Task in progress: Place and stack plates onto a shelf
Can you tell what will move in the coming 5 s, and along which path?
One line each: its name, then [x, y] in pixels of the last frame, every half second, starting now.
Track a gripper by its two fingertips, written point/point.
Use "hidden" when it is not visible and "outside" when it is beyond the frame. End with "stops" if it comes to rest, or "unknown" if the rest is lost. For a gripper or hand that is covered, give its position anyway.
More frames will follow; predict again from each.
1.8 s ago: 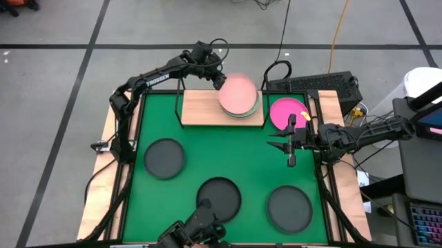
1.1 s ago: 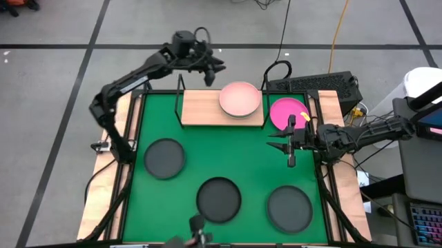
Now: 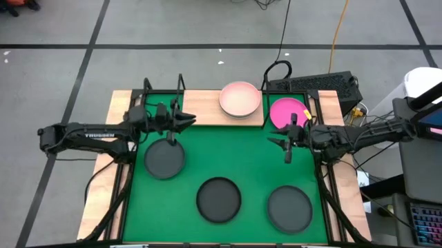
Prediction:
gray plate: [289, 209] [289, 209] [289, 209] [289, 209] [286, 207] [275, 205] [238, 163] [211, 110] [202, 94] [200, 96] [199, 98]
robot's left gripper: [196, 117]/[196, 120] [196, 117]/[196, 120] [196, 117]/[196, 121] [196, 118]/[196, 121] [196, 118]/[196, 121] [196, 117]/[196, 121] [195, 117]/[195, 120] [177, 104]/[178, 108] [174, 100]/[175, 104] stops
robot's right gripper: [268, 138]/[269, 132] [274, 134]/[276, 129] [281, 166]/[281, 162] [283, 185]/[283, 181] [284, 189]/[284, 186] [275, 185]/[275, 185] [243, 139]/[243, 139] [222, 91]/[222, 91] [216, 81]/[216, 81] [214, 83]/[214, 83] [213, 86]/[214, 85]

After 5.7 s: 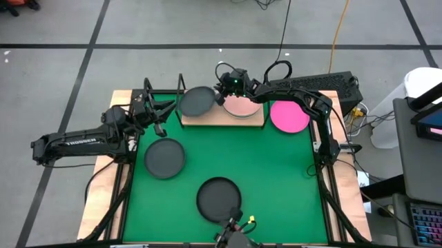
robot's left gripper: [174, 101]/[176, 104] [176, 102]/[177, 106] [176, 102]/[177, 106] [176, 102]/[177, 105] [176, 101]/[177, 105] [176, 101]/[177, 105] [177, 103]/[178, 106] [177, 105]/[179, 108] [181, 105]/[183, 109] stops
robot's right gripper: [215, 86]/[216, 84] [212, 84]/[213, 82] [212, 104]/[212, 101] [209, 102]/[210, 100] [215, 100]/[216, 98] [210, 99]/[211, 97] [230, 96]/[231, 92] [268, 118]/[269, 115] [278, 132]/[279, 129] [280, 131]/[282, 126] [278, 131]/[281, 126]

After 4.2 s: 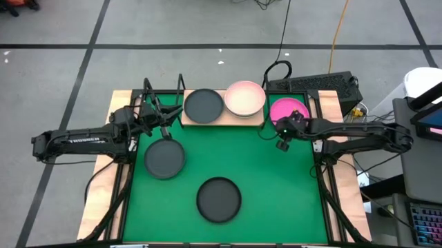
gray plate: [164, 158] [164, 158] [164, 158] [164, 158] [164, 158] [165, 158] [166, 156] [181, 143] [201, 113] [204, 102] [205, 103]
robot's left gripper: [182, 106]/[183, 109] [182, 106]/[183, 109] [185, 114]/[186, 117] [185, 144]/[186, 147] [180, 168]/[180, 171] [179, 171]/[180, 174] [176, 172]/[177, 175] [180, 171]/[180, 172] [202, 130]/[202, 130] [203, 117]/[203, 118] [202, 119]/[202, 120]
robot's right gripper: [279, 130]/[281, 128] [278, 131]/[281, 126] [278, 131]/[281, 126] [278, 131]/[281, 126] [278, 131]/[281, 126] [277, 131]/[280, 126] [277, 131]/[280, 126] [276, 132]/[279, 126] [275, 125]/[278, 119] [272, 119]/[276, 113] [273, 118]/[277, 112]

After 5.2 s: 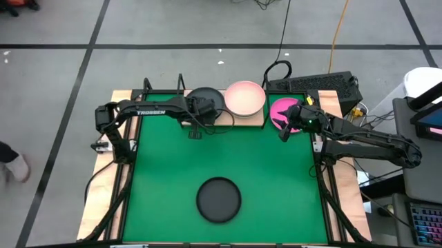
magenta plate: [289, 115] [289, 115] [289, 115] [289, 115] [289, 115] [289, 112] [290, 101] [275, 83] [235, 76] [208, 87] [202, 99]
robot's left gripper: [202, 119]/[202, 120] [201, 117]/[200, 122] [217, 107]/[217, 113] [213, 107]/[214, 113] [213, 112]/[214, 119] [213, 113]/[214, 119] [211, 111]/[212, 117] [191, 97]/[193, 103] [184, 97]/[186, 103] [178, 97]/[180, 103] [175, 98]/[177, 104]
robot's right gripper: [273, 118]/[277, 112] [273, 118]/[277, 112] [273, 121]/[277, 116] [274, 132]/[277, 127] [279, 130]/[282, 125] [282, 130]/[285, 126] [281, 123]/[281, 123] [272, 97]/[272, 97] [235, 97]/[235, 97] [211, 106]/[211, 106] [206, 117]/[206, 117]

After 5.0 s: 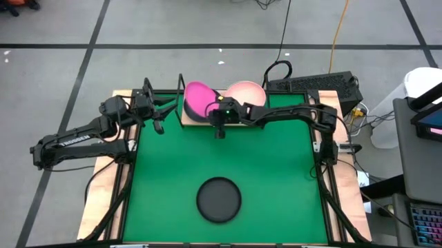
black plate: [219, 200] [219, 200] [219, 200] [219, 200] [219, 200] [219, 200] [219, 200] [211, 200] [215, 143] [209, 103] [204, 102]
robot's left gripper: [175, 98]/[177, 104] [175, 98]/[177, 104] [177, 102]/[179, 107] [192, 129]/[192, 135] [201, 160]/[201, 165] [205, 177]/[205, 181] [208, 183]/[208, 187] [207, 183]/[207, 184] [209, 127]/[209, 127] [196, 84]/[196, 84] [189, 82]/[191, 84]
robot's right gripper: [206, 117]/[206, 117] [207, 116]/[207, 114] [207, 121]/[208, 114] [226, 126]/[227, 118] [256, 128]/[259, 120] stops

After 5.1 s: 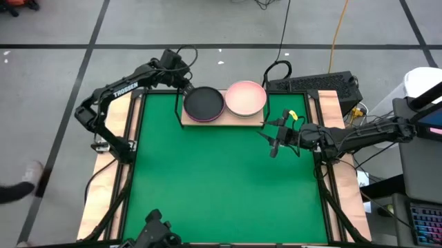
robot's left gripper: [189, 82]/[191, 84] [188, 70]/[191, 76] [174, 91]/[175, 96] [159, 108]/[160, 113] [158, 116]/[159, 120] [166, 122]/[167, 126] [171, 127]/[172, 130] [173, 131]/[173, 132] stops
robot's right gripper: [257, 130]/[260, 122] [262, 130]/[265, 122] [279, 135]/[280, 126] [292, 132]/[293, 123] [290, 134]/[292, 125] [281, 139]/[283, 131] [279, 140]/[279, 140] stops

